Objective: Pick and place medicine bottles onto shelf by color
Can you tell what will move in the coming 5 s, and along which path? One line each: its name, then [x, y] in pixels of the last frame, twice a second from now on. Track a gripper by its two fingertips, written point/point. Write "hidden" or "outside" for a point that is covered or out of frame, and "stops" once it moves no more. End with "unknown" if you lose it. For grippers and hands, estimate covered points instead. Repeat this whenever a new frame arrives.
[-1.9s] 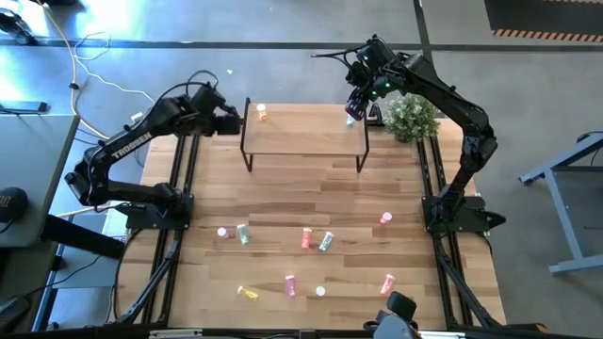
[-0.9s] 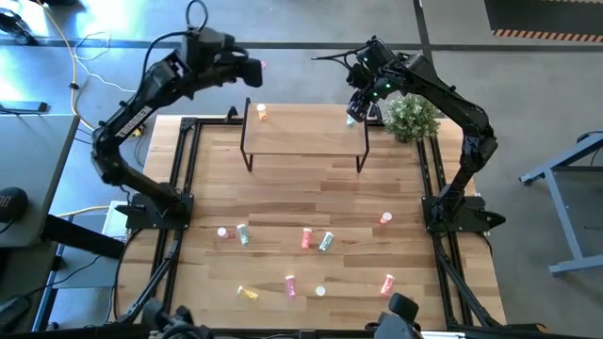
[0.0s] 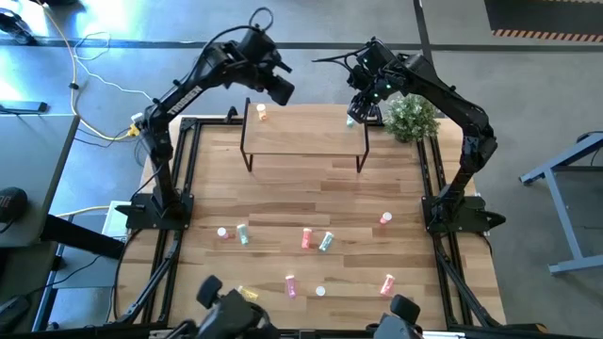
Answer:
robot's left gripper: [278, 85]/[284, 89] [284, 100]/[289, 104] [286, 107]/[291, 112] [288, 115]/[293, 120] [286, 112]/[291, 117] [289, 111]/[294, 116] [289, 111]/[294, 116] [287, 110]/[295, 117] [289, 100]/[297, 108] [285, 99]/[292, 107] [299, 125]/[305, 134]
robot's right gripper: [352, 108]/[357, 100] [353, 108]/[358, 101] [353, 108]/[358, 101] [353, 108]/[358, 101] [353, 108]/[358, 101] [353, 108]/[358, 101] [353, 109]/[358, 101] [353, 109]/[359, 102] [359, 111]/[365, 104] [369, 124]/[374, 116] [380, 156]/[384, 148]

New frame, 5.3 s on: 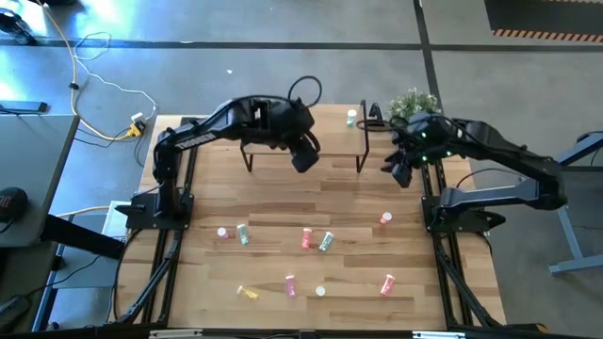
robot's left gripper: [303, 137]/[309, 145] [301, 168]/[305, 176] [283, 194]/[286, 204] [262, 201]/[263, 212] [268, 201]/[270, 210] [269, 195]/[270, 203] [270, 183]/[271, 191] [270, 171]/[271, 180] [271, 171]/[272, 179] [269, 165]/[272, 177] [268, 166]/[271, 178]
robot's right gripper: [381, 171]/[385, 163] [375, 195]/[377, 187] [365, 205]/[365, 197] [360, 208]/[361, 200] [368, 208]/[369, 199] [383, 203]/[387, 194] [393, 198]/[398, 188] [393, 210]/[397, 200] [391, 216]/[393, 205] [388, 217]/[390, 207] [386, 221]/[389, 211]

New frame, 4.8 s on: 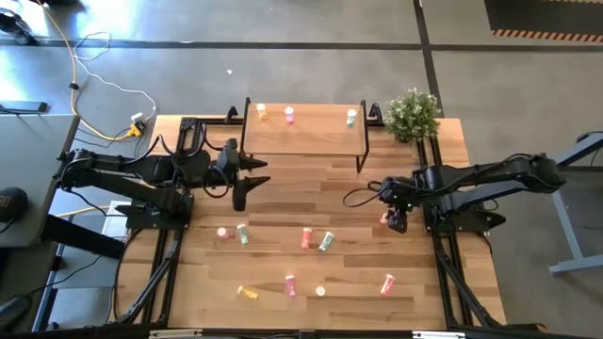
robot's left gripper: [269, 165]/[271, 178] [268, 166]/[271, 179] [267, 162]/[271, 175] [266, 157]/[271, 168] [267, 159]/[271, 171] [267, 168]/[270, 180] [267, 168]/[270, 181] [268, 170]/[270, 183] [268, 171]/[270, 183] [267, 172]/[269, 184] [267, 190]/[265, 203]
robot's right gripper: [387, 219]/[389, 208] [388, 224]/[389, 213] [387, 223]/[390, 213] [385, 222]/[392, 215] [381, 244]/[391, 243] [379, 267]/[390, 270] [377, 292]/[389, 293] [380, 291]/[392, 291] [382, 290]/[392, 291] [378, 292]/[383, 292] [339, 280]/[343, 279]

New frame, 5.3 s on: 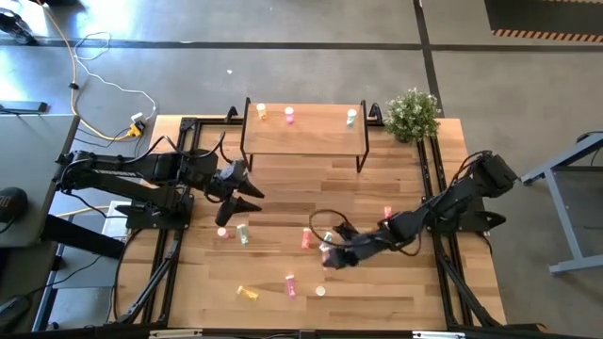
red medicine bottle: [327, 257] [301, 217] [289, 191] [287, 182] [288, 181] [288, 181] [288, 181] [288, 182] [288, 179] [288, 171] [287, 168]
robot's left gripper: [264, 198]/[262, 210] [266, 198]/[263, 209] [274, 185]/[271, 198] [287, 178]/[285, 192] [295, 176]/[294, 191] [295, 179]/[295, 187] [295, 180]/[294, 188] [295, 181]/[294, 187] [295, 181]/[295, 187] [295, 171]/[295, 177] [295, 167]/[295, 173]
robot's right gripper: [322, 263]/[325, 262] [298, 225]/[300, 221] [285, 199]/[286, 194] [285, 191]/[286, 186] [287, 190]/[288, 185] [287, 189]/[288, 184] [286, 189]/[288, 184] [286, 189]/[288, 184] [291, 190]/[294, 180] [300, 189]/[303, 178] [295, 188]/[296, 184]

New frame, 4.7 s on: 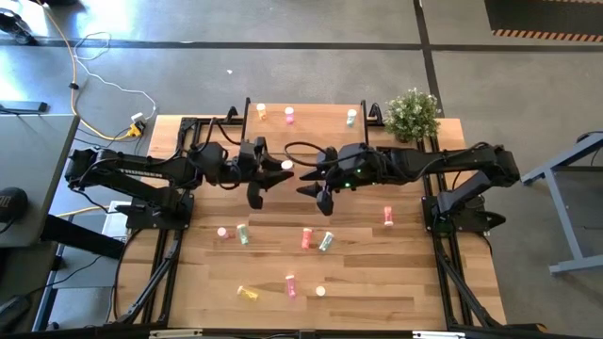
red medicine bottle: [287, 168] [286, 167] [286, 167] [283, 169] [277, 172] stops
robot's right gripper: [298, 190]/[300, 180] [293, 184]/[293, 184] [290, 181]/[290, 181] [289, 180]/[289, 180] [289, 179]/[289, 179] [290, 182]/[290, 182] [289, 190]/[291, 181] [287, 185]/[289, 174] [281, 188]/[282, 177] stops

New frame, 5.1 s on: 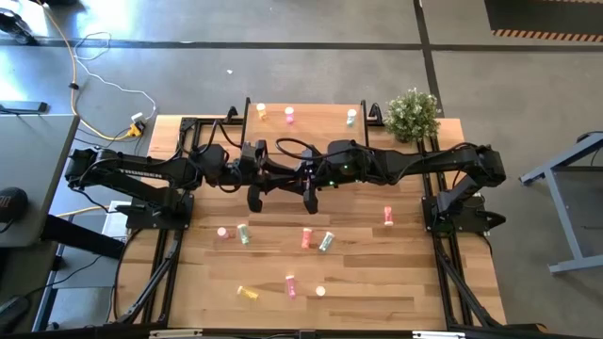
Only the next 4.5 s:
red medicine bottle: [277, 174] [275, 175] [274, 169] [274, 161] [274, 152] [275, 143] stops
robot's left gripper: [295, 172]/[295, 178] [295, 168]/[295, 181] [288, 159]/[288, 172] [274, 142]/[274, 156] [257, 133]/[256, 149] [262, 137]/[259, 153] [276, 138]/[272, 154] [279, 139]/[275, 155] [286, 141]/[283, 152] [286, 142]/[284, 151]
robot's right gripper: [279, 186]/[280, 181] [280, 186]/[281, 180] [282, 180]/[283, 174] [282, 174]/[283, 168] [278, 161]/[279, 156] [279, 154]/[280, 147] stops

